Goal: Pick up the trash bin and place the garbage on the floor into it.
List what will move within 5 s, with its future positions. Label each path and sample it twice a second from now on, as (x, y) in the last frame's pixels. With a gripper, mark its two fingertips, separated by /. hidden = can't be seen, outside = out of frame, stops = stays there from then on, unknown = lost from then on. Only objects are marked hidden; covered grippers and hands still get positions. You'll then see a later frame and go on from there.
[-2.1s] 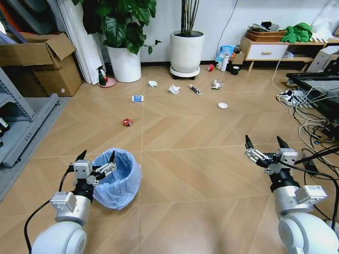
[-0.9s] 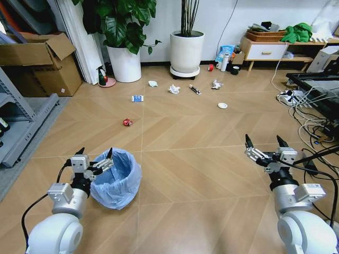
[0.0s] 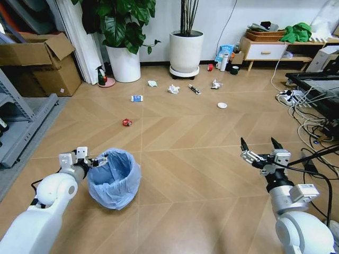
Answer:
trash bin with blue liner: (115, 178) (115, 178) (115, 178) (116, 178) (119, 176) (118, 155) (110, 151) (113, 153) stops
crushed red can: (128, 123) (128, 123) (128, 123) (128, 123) (128, 123) (128, 123) (128, 123) (128, 125) (132, 129) (139, 135) (146, 143)
blue and white paper cup: (138, 98) (138, 98) (138, 98) (138, 98) (138, 98) (138, 98) (138, 98) (137, 100) (141, 103) (147, 107) (153, 113)
crumpled white paper ball: (174, 89) (174, 89) (174, 89) (174, 89) (174, 89) (174, 89) (174, 89) (174, 91) (179, 93) (186, 97) (193, 102)
robot's left gripper: (87, 157)/(107, 155) (86, 167)/(104, 165) (87, 168)/(103, 167) (95, 168)/(101, 167) (99, 167)/(99, 167) (96, 154)/(96, 154) (83, 151)/(83, 151) (85, 152)/(85, 152) stops
robot's right gripper: (270, 138)/(244, 139) (270, 140)/(244, 140) (271, 140)/(245, 141) (271, 141)/(245, 141) (271, 141)/(245, 141) (275, 139)/(249, 138) (280, 138)/(253, 137) stops

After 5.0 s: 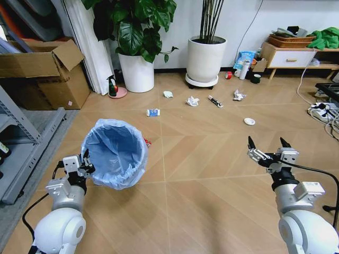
trash bin with blue liner: (115, 153) (114, 153) (114, 153) (114, 153) (114, 154) (113, 156) (108, 157) stops
crushed red can: (146, 143) (150, 155) (158, 168) (174, 185) (185, 197) (186, 198) (186, 198) (185, 198) (185, 192) (186, 183) (187, 174)
blue and white paper cup: (153, 113) (157, 120) (164, 128) (176, 139) (185, 146) stops
crumpled white paper ball: (193, 102) (199, 107) (207, 114) (221, 123) (230, 129) stops
robot's left gripper: (88, 152)/(88, 151) (87, 151)/(87, 151) (87, 151)/(87, 151) (87, 151)/(87, 151) (88, 151)/(88, 151) (86, 154)/(86, 154) (77, 156)/(77, 156) (76, 155)/(76, 155) (77, 155)/(77, 155) stops
robot's right gripper: (279, 138)/(251, 138) (277, 138)/(250, 138) (276, 138)/(248, 139) (275, 139)/(247, 139) (267, 143)/(241, 143) (226, 166)/(211, 175) (195, 184)/(185, 198) (188, 191)/(179, 204) (185, 192)/(175, 203) (183, 192)/(178, 197) (184, 187)/(179, 191)

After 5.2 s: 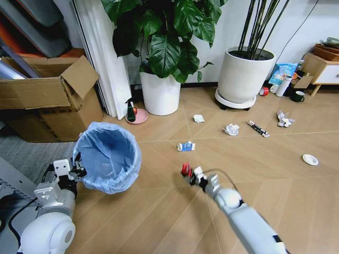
trash bin with blue liner: (108, 158) (119, 171) (127, 180) (127, 179) (127, 177) (127, 173) (128, 171) (129, 171) stops
crushed red can: (187, 170) (165, 144) (142, 141) (128, 166) (126, 183) (129, 179) (131, 178) (131, 177) stops
blue and white paper cup: (186, 147) (186, 147) (186, 147) (186, 147) (186, 147) (186, 147) (182, 147) (174, 149) (170, 153) (171, 157) (172, 163)
crumpled white paper ball: (231, 130) (231, 130) (231, 130) (231, 130) (231, 130) (231, 130) (228, 130) (222, 131) (219, 134) (222, 138) (224, 143)
robot's left gripper: (80, 155)/(80, 155) (93, 164)/(93, 164) (103, 169)/(103, 169) (105, 169)/(105, 169) (104, 167)/(104, 167) (103, 163)/(103, 163) (105, 162)/(105, 162) stops
robot's right gripper: (186, 168)/(181, 171) (182, 129)/(176, 133) (149, 129)/(143, 135) (130, 154)/(121, 166) (143, 138)/(127, 152) (199, 129)/(182, 137) (209, 133)/(192, 139) (208, 133)/(191, 140) (206, 134)/(189, 141) stops

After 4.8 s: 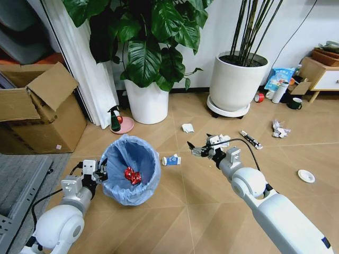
blue and white paper cup: (172, 160) (172, 168) (173, 178) (173, 191) (175, 206) (175, 217) stops
crumpled white paper ball: (222, 141) (225, 147) (227, 151) hidden hidden hidden (239, 184) stops
robot's right gripper: (206, 135)/(189, 142) (205, 136)/(189, 143) (205, 136)/(189, 143) (204, 137)/(188, 144) (203, 138)/(187, 146) (198, 149)/(184, 158) (189, 179)/(182, 195) (180, 194)/(177, 212) (178, 201)/(176, 219) (173, 205)/(171, 221) (173, 213)/(172, 220)

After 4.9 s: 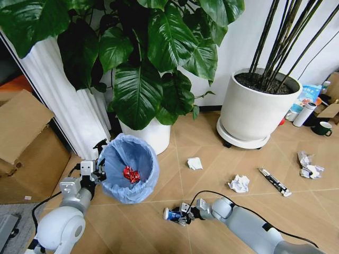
trash bin with blue liner: (129, 168) (129, 169) (128, 174) (130, 175) (131, 175) (132, 175) (131, 175) (131, 175) (133, 177) stops
crushed red can: (131, 175) (132, 175) (130, 182) (132, 183) (133, 182) (134, 182) (133, 182) (133, 183) (134, 185) (136, 186) (136, 187)
blue and white paper cup: (175, 215) (178, 217) (182, 179) (171, 133) (141, 148) (124, 157) (130, 171) (134, 177) (136, 179) stops
robot's left gripper: (104, 161)/(104, 161) (104, 161)/(105, 161) (105, 164)/(105, 164) (108, 164)/(108, 164) (111, 163)/(112, 163) (111, 162)/(111, 162) (110, 162)/(111, 162) (110, 163)/(110, 163) (111, 163)/(111, 163) (114, 165)/(114, 165) (114, 164)/(114, 164)
robot's right gripper: (173, 212)/(172, 220) (175, 217)/(175, 218) (179, 181)/(178, 182) (171, 134)/(171, 135) (130, 144)/(129, 145) (130, 150)/(124, 158) (136, 144)/(124, 160) (185, 127)/(169, 136) (241, 156)/(225, 159) (252, 176)/(236, 176) (242, 184)/(228, 183)

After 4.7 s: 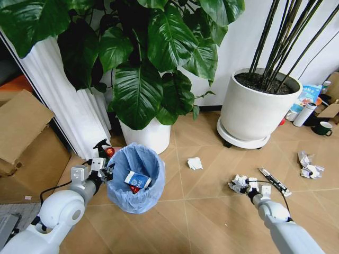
crumpled white paper ball: (239, 184) (241, 179) (242, 174) (243, 169) (209, 145) (160, 143) (136, 153) (138, 178) (139, 184) stops
robot's right gripper: (249, 181)/(233, 181) (240, 183)/(229, 182) (236, 183)/(233, 183) (238, 170)/(238, 170) (210, 143)/(210, 143) (151, 149)/(151, 149) (134, 159)/(134, 160) (136, 157)/(126, 168) (175, 132)/(160, 141) (206, 151)/(193, 155) (199, 158)/(186, 161)

